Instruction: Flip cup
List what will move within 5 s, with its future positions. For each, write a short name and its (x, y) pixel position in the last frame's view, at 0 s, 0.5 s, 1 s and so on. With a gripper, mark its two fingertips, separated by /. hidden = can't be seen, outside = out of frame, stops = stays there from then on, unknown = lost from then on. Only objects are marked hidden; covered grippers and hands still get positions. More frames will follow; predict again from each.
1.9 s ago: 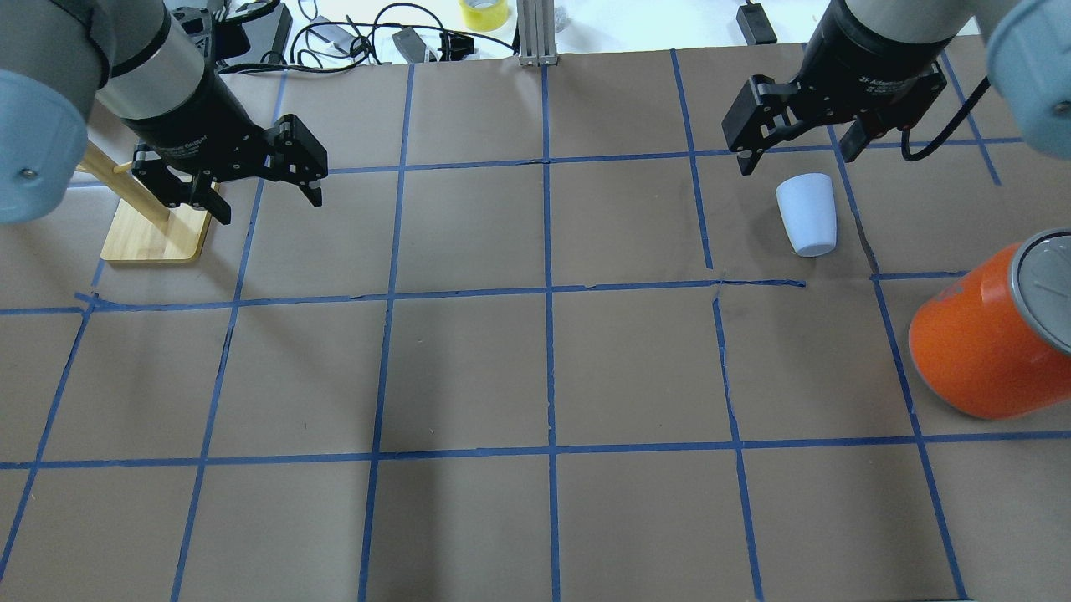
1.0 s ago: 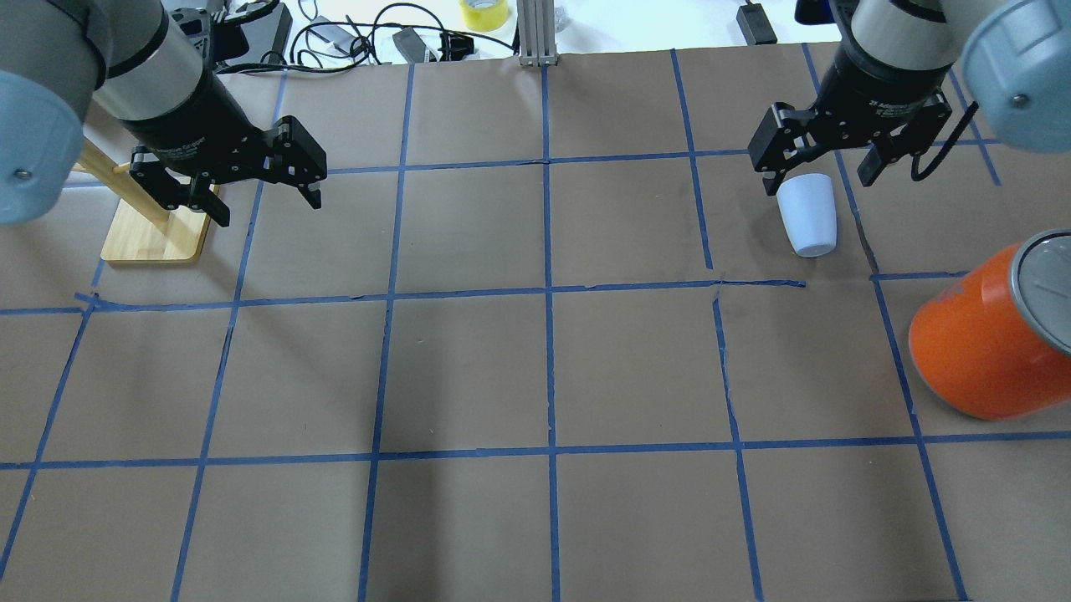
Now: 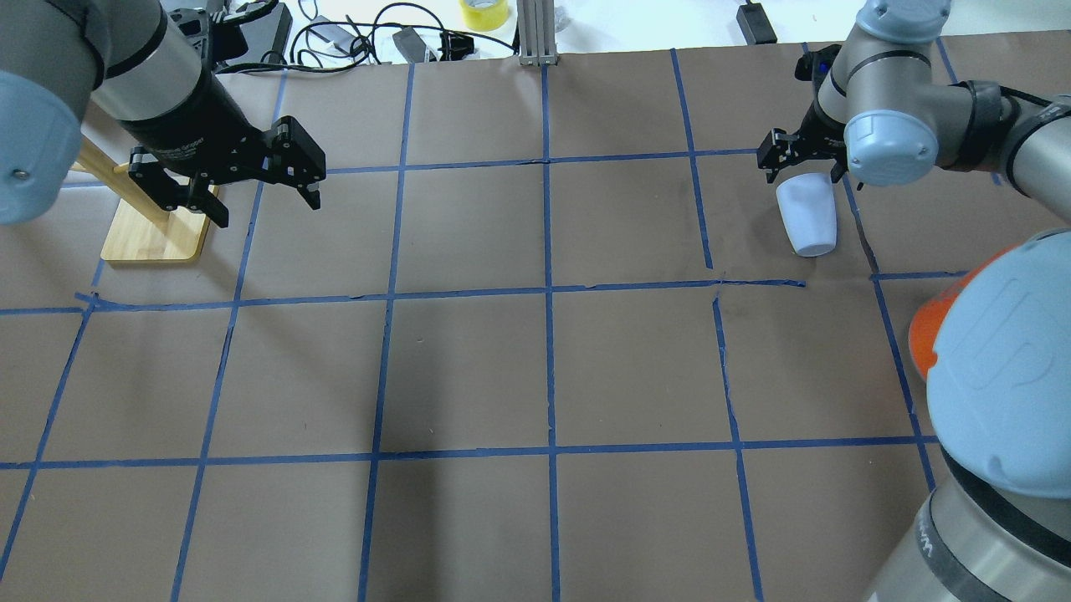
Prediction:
pale blue cup: (808, 214) (808, 214) (808, 214) (809, 213) (802, 199) (701, 201) (598, 225) (535, 261) (526, 269) (517, 269) (515, 269)
robot's left gripper: (230, 220)/(314, 203) (230, 220)/(314, 203) (231, 221)/(314, 203) (231, 222)/(315, 204) (231, 221)/(314, 203) (225, 221)/(308, 202) (165, 211)/(249, 189) (154, 216)/(239, 194) (155, 221)/(240, 199) stops
robot's right gripper: (772, 177)/(832, 178) (772, 189)/(830, 189) (772, 199)/(828, 196) (774, 204)/(827, 198) (769, 187)/(816, 178) (667, 190)/(707, 167) (554, 228)/(584, 191) (506, 279)/(515, 232) (503, 291)/(507, 245) (498, 294)/(502, 248) (500, 289)/(505, 235)

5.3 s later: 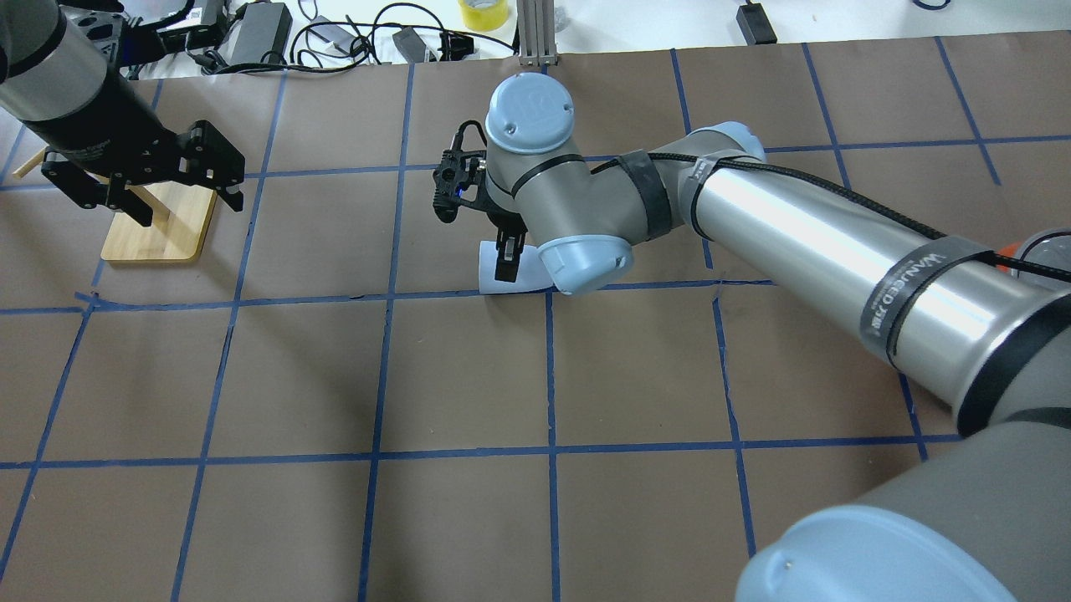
pale blue cup: (515, 269) (515, 269) (515, 269) (515, 269) (515, 269) (515, 270) (515, 271) (498, 255) (470, 234) (384, 194) (326, 181)
robot's left gripper: (154, 220)/(238, 205) (219, 220)/(291, 202) (317, 231)/(375, 209) (388, 240)/(436, 216) (438, 255)/(484, 231) (472, 263)/(512, 240) (496, 266)/(517, 255) (502, 237)/(508, 233) (477, 207)/(480, 205) (401, 162)/(404, 161) (330, 165)/(333, 164)
robot's right gripper: (507, 269)/(516, 213) (582, 209)/(611, 155) (714, 187)/(767, 138) (746, 177)/(827, 147) (752, 160)/(846, 162) (746, 149)/(839, 170) (743, 152)/(836, 169) (747, 160)/(839, 164) stops

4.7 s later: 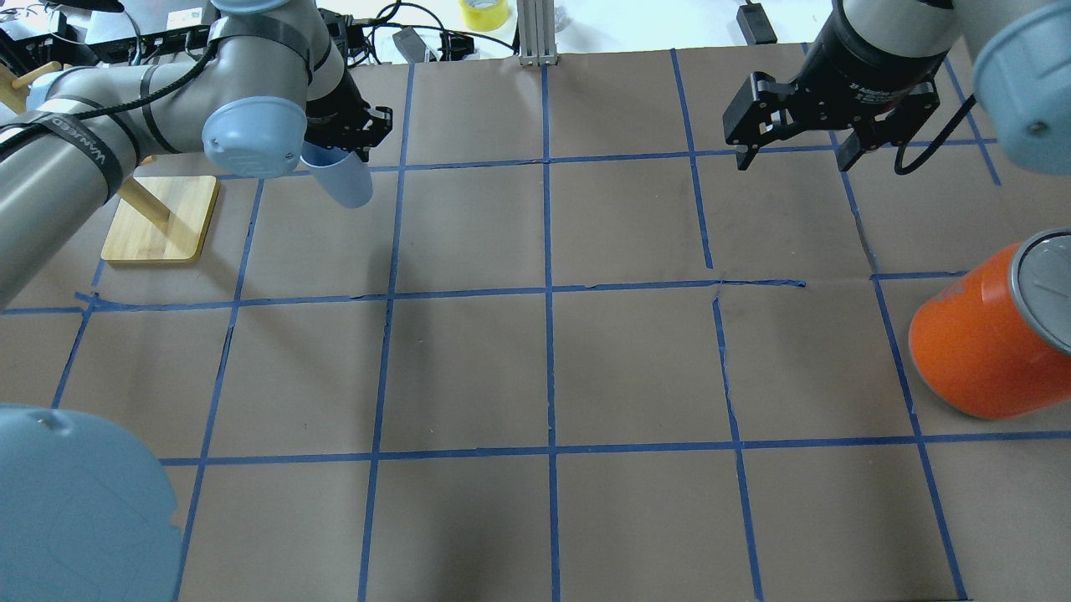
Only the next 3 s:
pale blue cup: (338, 174) (318, 186) (313, 196) stops
robot's left gripper: (362, 156)/(365, 155) (323, 170)/(327, 170) (321, 175)/(331, 174) (277, 169)/(340, 165) (216, 167)/(297, 161) (202, 201)/(289, 191) (206, 217)/(293, 206)

